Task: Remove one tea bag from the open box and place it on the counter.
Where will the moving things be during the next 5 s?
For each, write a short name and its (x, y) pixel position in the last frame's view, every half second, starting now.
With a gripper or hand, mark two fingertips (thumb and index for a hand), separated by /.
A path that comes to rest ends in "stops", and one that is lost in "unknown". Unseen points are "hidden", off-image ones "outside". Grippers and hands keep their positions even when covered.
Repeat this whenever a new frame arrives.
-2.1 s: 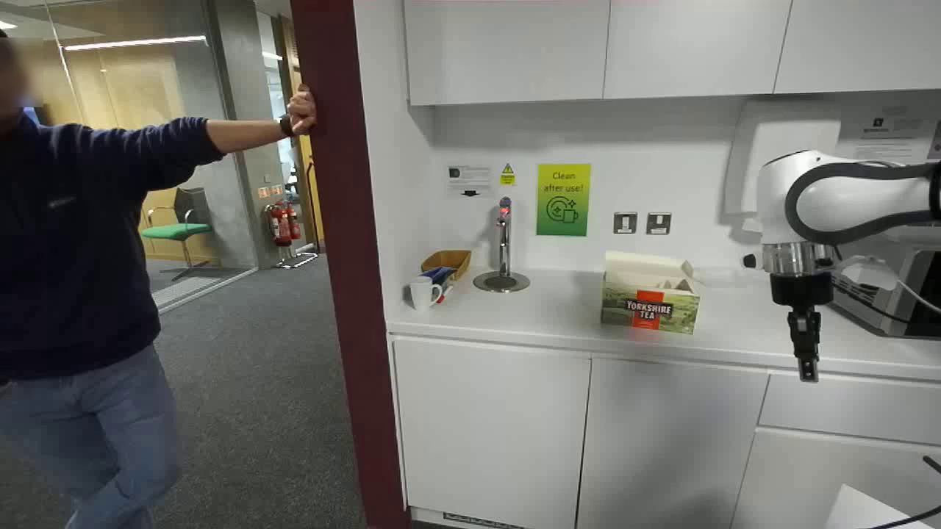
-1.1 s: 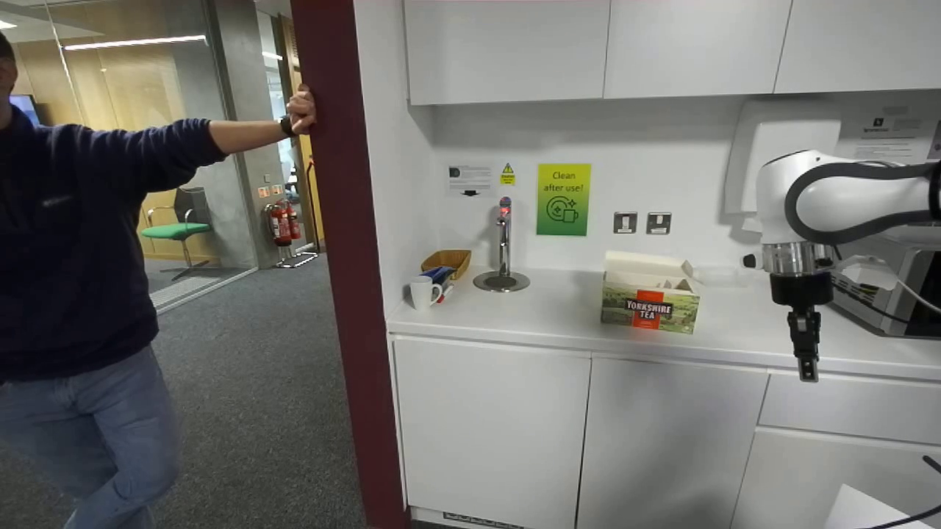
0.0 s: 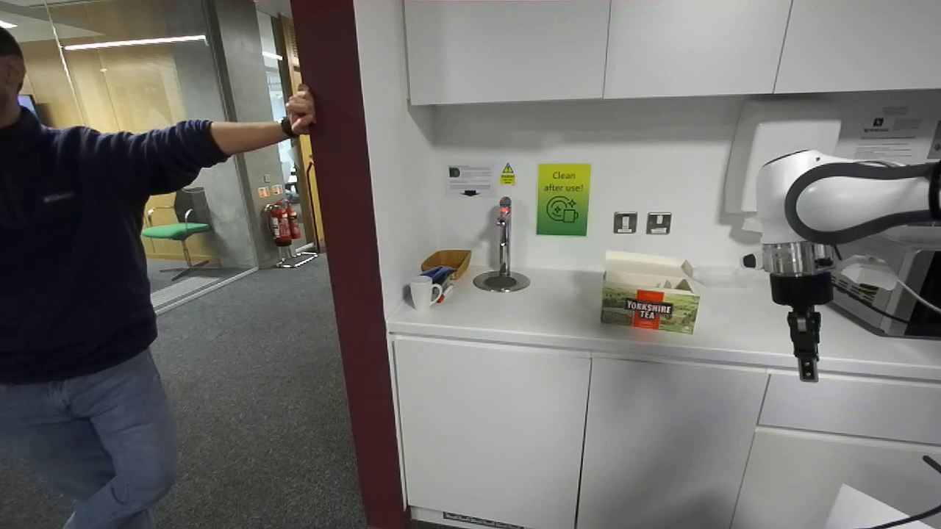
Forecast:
gripper: (808, 361)/(807, 380) (807, 361)/(805, 380) (757, 340)/(736, 348) (737, 302)/(703, 299) (735, 301)/(700, 297) (733, 299)/(697, 294) (720, 278)/(683, 271) (700, 260)/(666, 248) (697, 266)/(664, 256) (691, 272)/(660, 263) (689, 271)/(657, 262)

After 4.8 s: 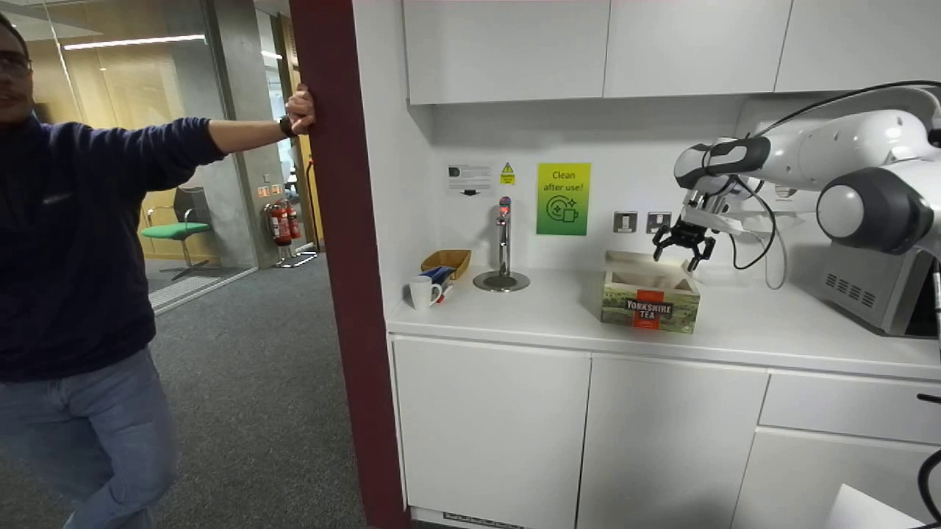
white tea bag: hidden hidden hidden hidden hidden hidden (653, 291) (653, 291) (641, 284) (622, 273) (604, 263)
human hand on the right: (304, 87)/(313, 98) (304, 87)/(313, 98) (304, 87)/(313, 98) (304, 87)/(313, 98) (304, 87)/(313, 98) (304, 87)/(313, 98) (304, 87)/(313, 98) (302, 88)/(311, 100) (274, 150)/(282, 163) (233, 242)/(240, 257) (193, 334)/(198, 351)
gripper: (688, 271)/(657, 262) (686, 271)/(655, 262) (676, 276)/(645, 268) (680, 282)/(649, 274) (681, 284)/(651, 276) (673, 288)/(644, 281) (661, 290)/(648, 287) (654, 287)/(654, 287) (644, 273)/(644, 273) (621, 251)/(621, 251) (607, 252)/(606, 252)

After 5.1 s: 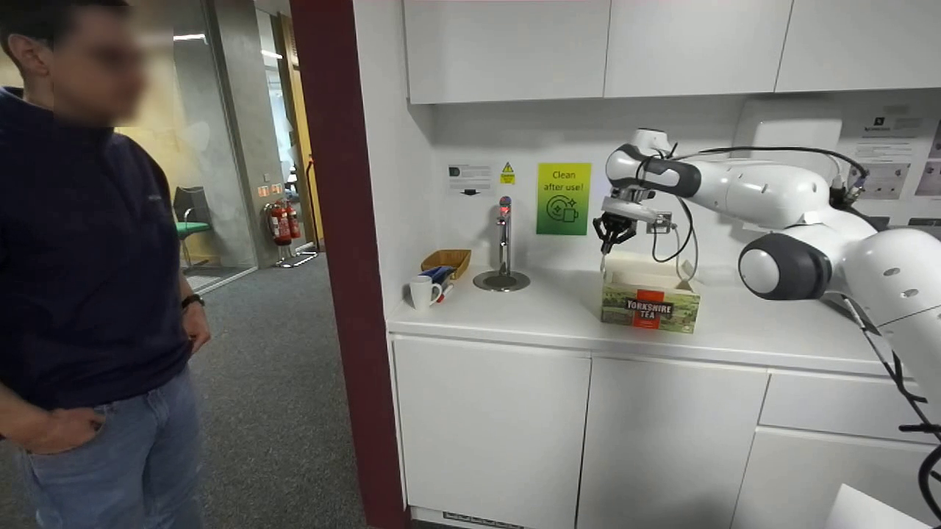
white tea bag: (601, 264) (592, 278) (590, 289) (586, 300) (585, 306) (583, 311) (580, 313) (575, 315) stops
human hand on the right: (187, 339)/(191, 356) (111, 404)/(127, 416) (100, 423)/(112, 433) (113, 412)/(119, 426) (122, 405)/(124, 421) (127, 403)/(127, 419) (127, 402)/(126, 419) (126, 401)/(125, 417) (125, 402)/(123, 418) (119, 404)/(116, 423) (114, 407)/(110, 427)
human hand on the left: (101, 417)/(96, 436) (21, 495)/(15, 516) outside (24, 508)/(19, 524) (35, 497)/(28, 517) (36, 491)/(29, 512) (31, 487)/(25, 509) (31, 485)/(25, 507) (31, 485)/(25, 507) outside outside
gripper: (605, 254)/(604, 254) (593, 267)/(593, 267) (590, 279)/(589, 279) (586, 290)/(586, 290) (585, 296)/(585, 296) (583, 300)/(582, 300) (584, 302)/(578, 301) (599, 296)/(576, 295) (602, 267)/(574, 264) (616, 248)/(586, 246) (637, 253)/(607, 253)

